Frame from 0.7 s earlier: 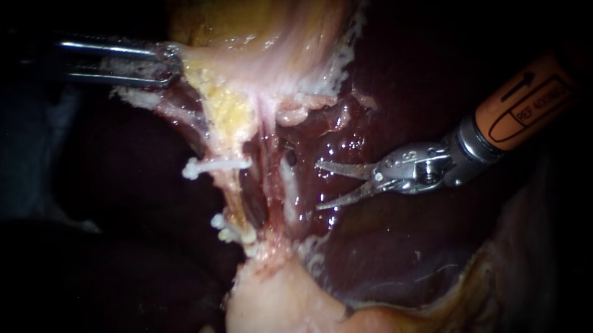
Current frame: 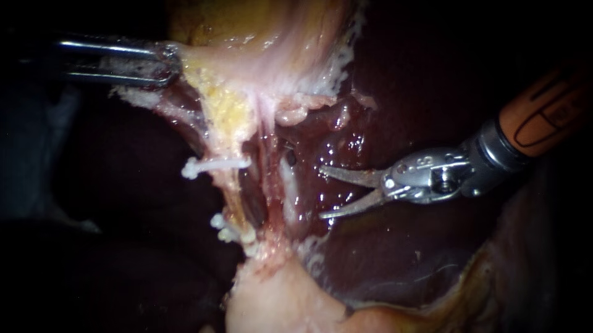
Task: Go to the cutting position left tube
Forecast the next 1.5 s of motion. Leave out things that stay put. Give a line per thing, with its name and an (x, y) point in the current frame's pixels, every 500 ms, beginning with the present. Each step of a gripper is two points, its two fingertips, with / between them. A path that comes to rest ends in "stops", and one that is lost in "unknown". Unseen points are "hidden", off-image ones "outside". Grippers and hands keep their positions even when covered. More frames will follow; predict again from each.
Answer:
right gripper: (320, 168)/(321, 216) (269, 192)/(271, 243) (246, 184)/(243, 231) (233, 179)/(226, 224)

